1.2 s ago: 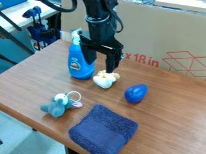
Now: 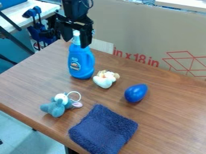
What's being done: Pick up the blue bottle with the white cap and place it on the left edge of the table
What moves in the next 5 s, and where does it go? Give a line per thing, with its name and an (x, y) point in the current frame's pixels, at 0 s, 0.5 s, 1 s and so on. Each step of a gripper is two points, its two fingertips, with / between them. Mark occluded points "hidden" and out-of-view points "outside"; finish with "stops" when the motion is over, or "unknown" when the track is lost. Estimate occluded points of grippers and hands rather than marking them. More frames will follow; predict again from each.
blue bottle with white cap: (81, 58) (81, 58) (81, 58) (80, 59) (77, 54) (53, 56) (20, 71) (11, 76) (16, 74) (21, 73) (22, 73)
black robot gripper: (67, 41)/(84, 48) (67, 43)/(83, 48) (68, 44)/(83, 48) (69, 46)/(79, 49) (65, 43)/(74, 45) (38, 43)/(49, 45) (7, 57)/(13, 59) (0, 64)/(3, 67) (2, 62)/(10, 64) (4, 59)/(18, 60) (8, 34)/(29, 36)

